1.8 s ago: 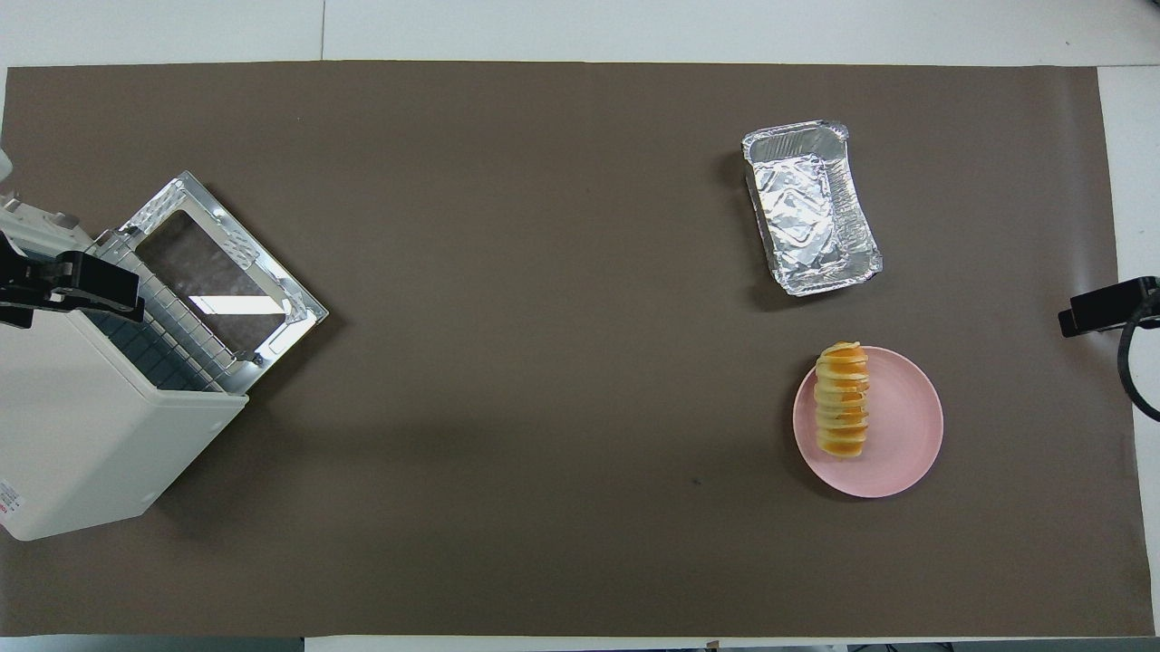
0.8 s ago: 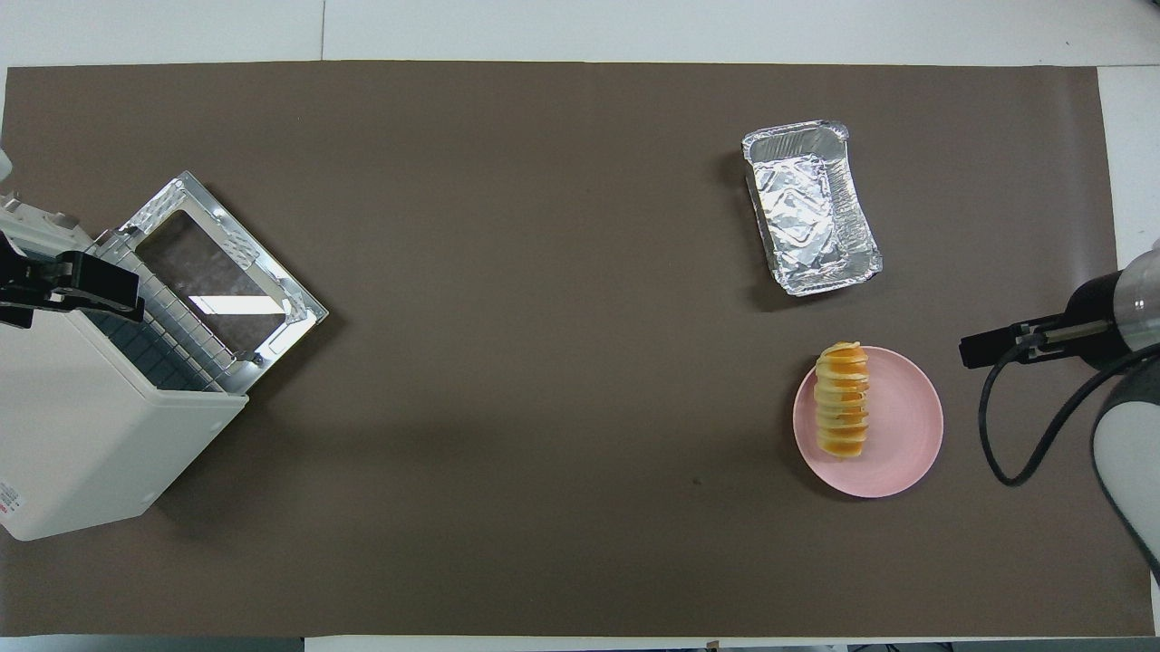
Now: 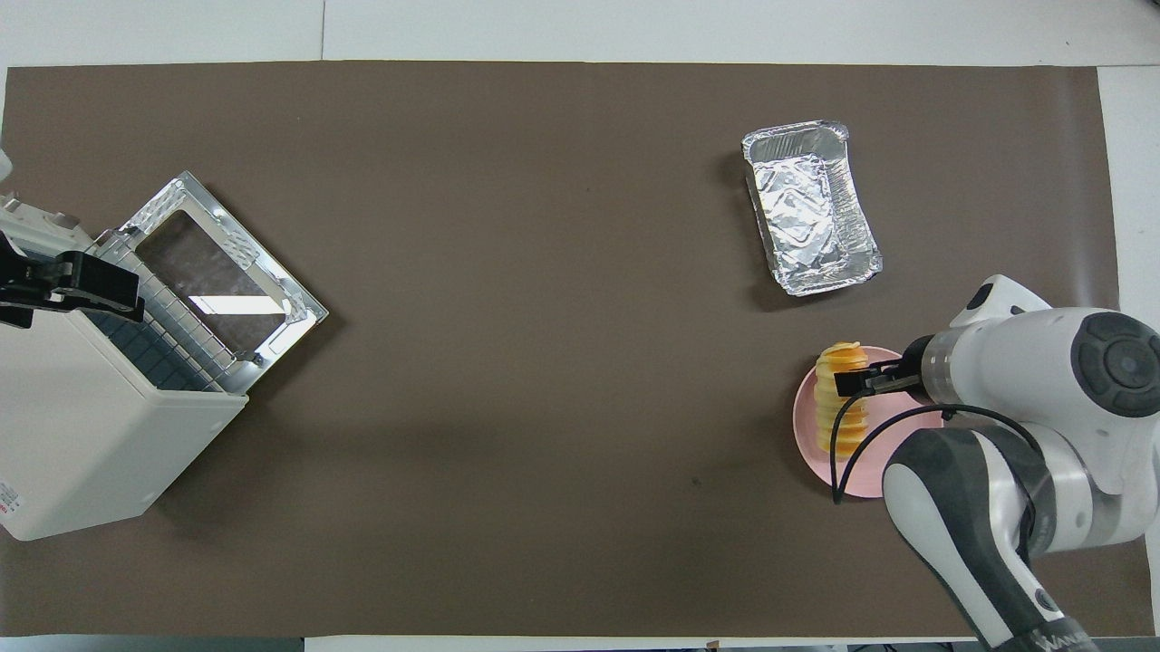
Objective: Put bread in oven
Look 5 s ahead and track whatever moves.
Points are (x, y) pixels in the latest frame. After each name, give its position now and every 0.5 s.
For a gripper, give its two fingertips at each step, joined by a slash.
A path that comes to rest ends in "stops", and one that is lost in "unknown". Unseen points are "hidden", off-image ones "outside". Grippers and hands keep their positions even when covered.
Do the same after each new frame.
ridged golden bread roll: (841, 398) (841, 398) (841, 398) (845, 391) (847, 389) (856, 379) (868, 340) (858, 265) (841, 209) (821, 201) (805, 200)
robot's right gripper: (918, 365)/(848, 379) (864, 356)/(800, 368) (856, 354)/(801, 364) (834, 357)/(822, 359) (833, 358)/(826, 359) (839, 354)/(832, 355) (857, 296)/(849, 298) (845, 211)/(838, 212) (831, 157)/(824, 158) (817, 158)/(809, 158) (806, 154)/(799, 154)

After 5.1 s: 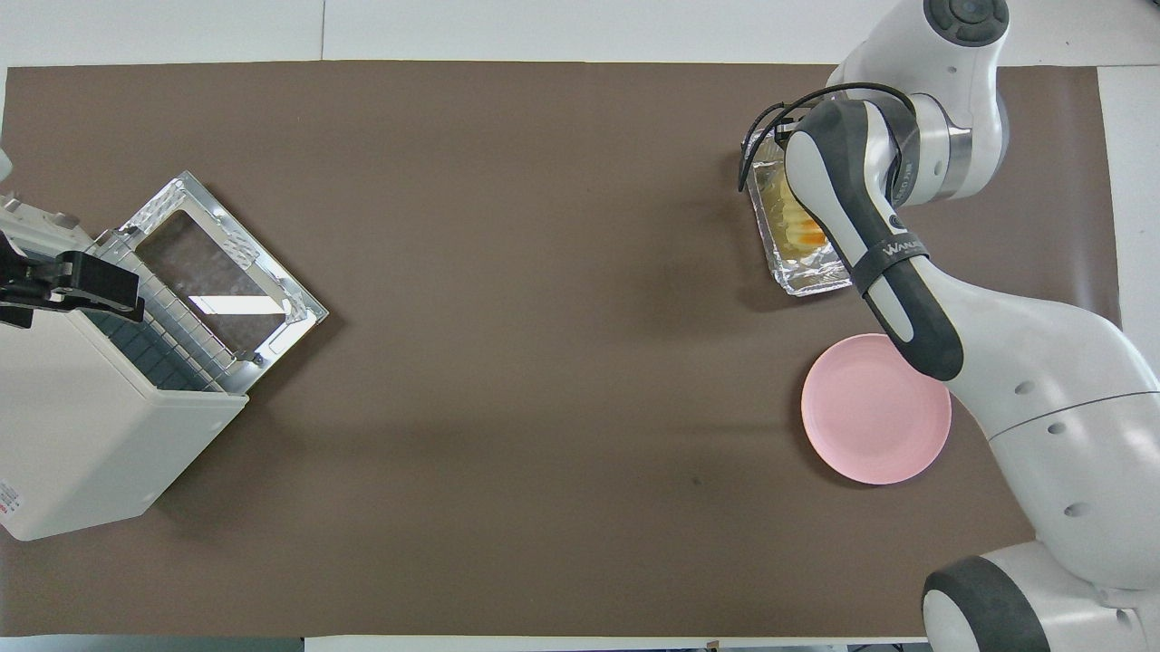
ridged golden bread roll: (803, 199) (794, 199) (788, 199) (790, 199) (793, 198) (794, 196) (772, 191) (662, 206) (549, 234) (529, 258) (530, 267)
aluminium foil tray: (810, 206) (809, 206) (808, 206) (809, 206) (811, 206) (812, 205) (789, 197) (670, 212) (551, 243) (531, 270) (533, 279)
robot's right gripper: (804, 154)/(798, 154) (832, 152)/(778, 151) (865, 145)/(798, 145) (885, 175)/(823, 180) (859, 189)/(838, 191) (848, 190)/(847, 190) (854, 179)/(853, 180) (726, 194)/(725, 194) (610, 230)/(608, 230) (584, 257)/(583, 257) (583, 271)/(582, 271)

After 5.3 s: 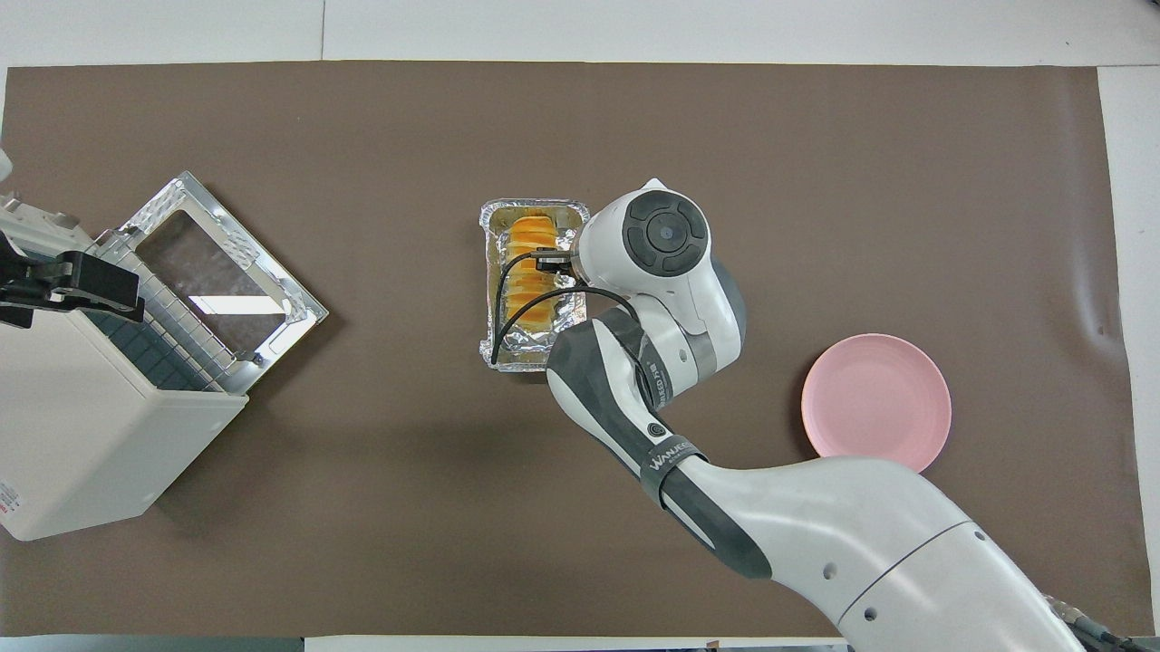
robot's left gripper: (129, 308)/(23, 314) (129, 308)/(23, 314) (129, 308)/(23, 314) (129, 308)/(23, 314) (180, 314)/(76, 312) (410, 289)/(315, 277) (564, 236)/(488, 242) (611, 272)/(552, 278) (604, 275)/(557, 280) (600, 289)/(564, 293) (588, 297)/(581, 297)
robot's right gripper: (592, 268)/(568, 267) (631, 251)/(567, 245) (790, 185)/(720, 177) (938, 213)/(860, 222) (1064, 267)/(978, 284) (1097, 285)/(1004, 303) (1122, 301)/(1023, 313) (1126, 300)/(1026, 312) (1130, 300)/(1031, 312) stops

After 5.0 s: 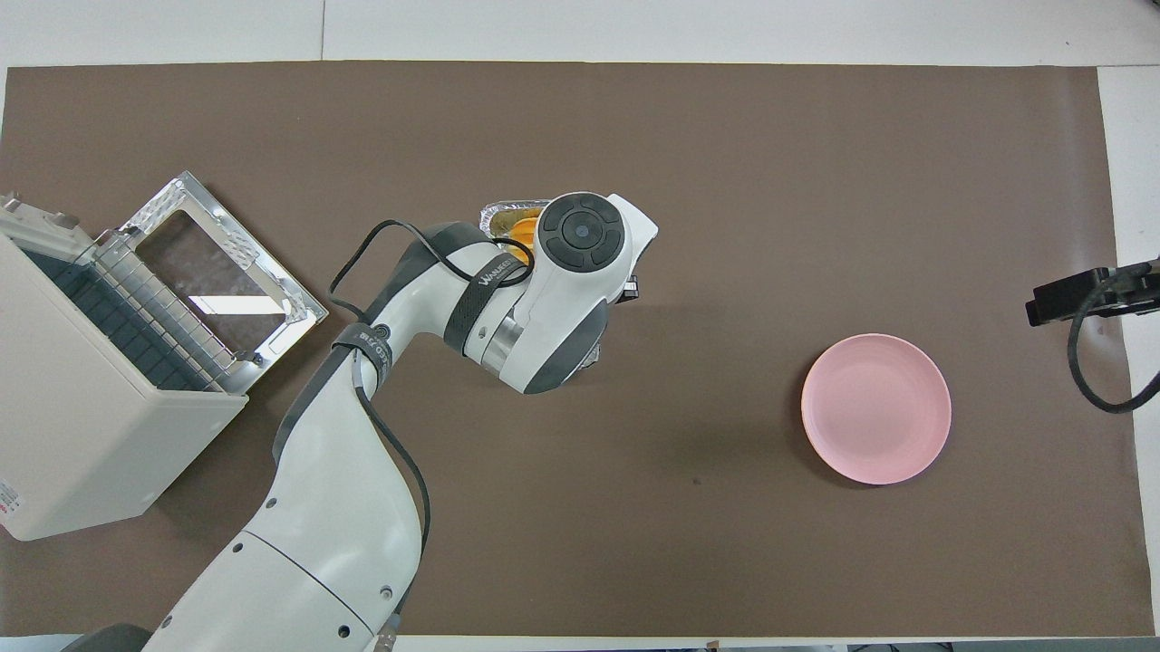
ridged golden bread roll: (535, 273) (504, 274) (324, 212) (209, 233) (152, 281) (128, 309) (117, 323) stops
aluminium foil tray: (540, 284) (505, 287) (323, 226) (205, 242) (146, 286) (122, 312) (112, 326) (123, 326) stops
robot's left gripper: (588, 297)/(581, 297) (557, 290)/(556, 291) (366, 189)/(365, 189) (246, 203)/(245, 203) (197, 251)/(196, 252) (168, 291)/(166, 292) (160, 296)/(156, 298) (177, 259)/(122, 288) (195, 228)/(114, 251) (138, 251)/(44, 256) (111, 288)/(11, 278)

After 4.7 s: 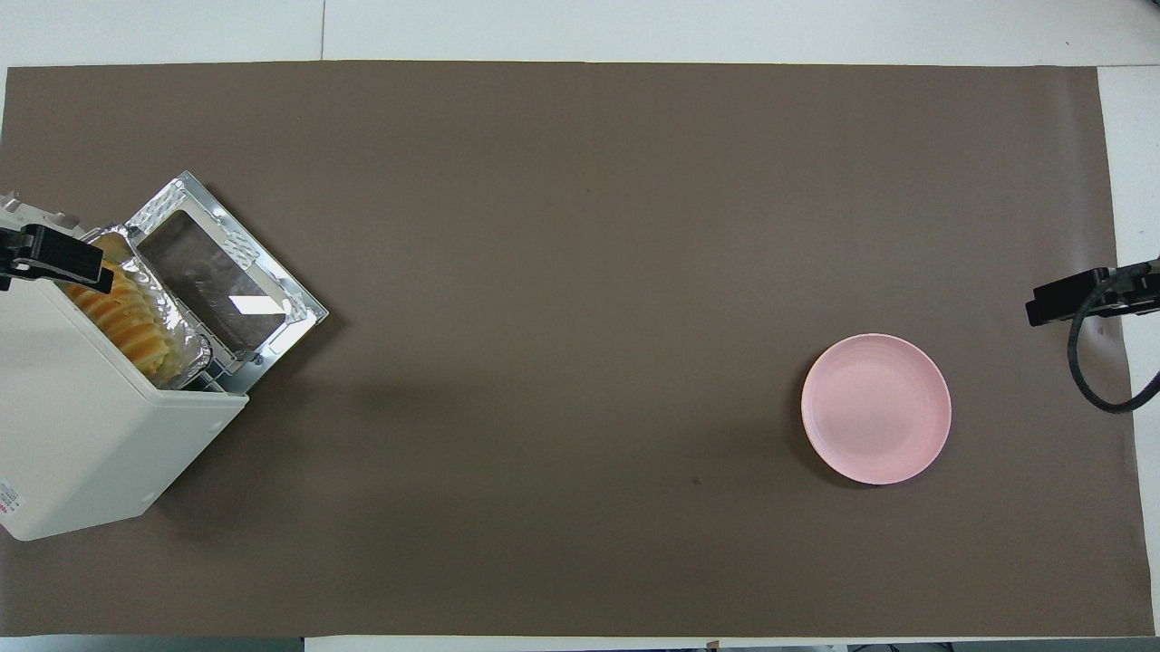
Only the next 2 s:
robot's left gripper: (104, 274)/(8, 273) (116, 295)/(16, 284) (121, 280)/(21, 273) (121, 272)/(19, 270) (146, 275)/(44, 272)

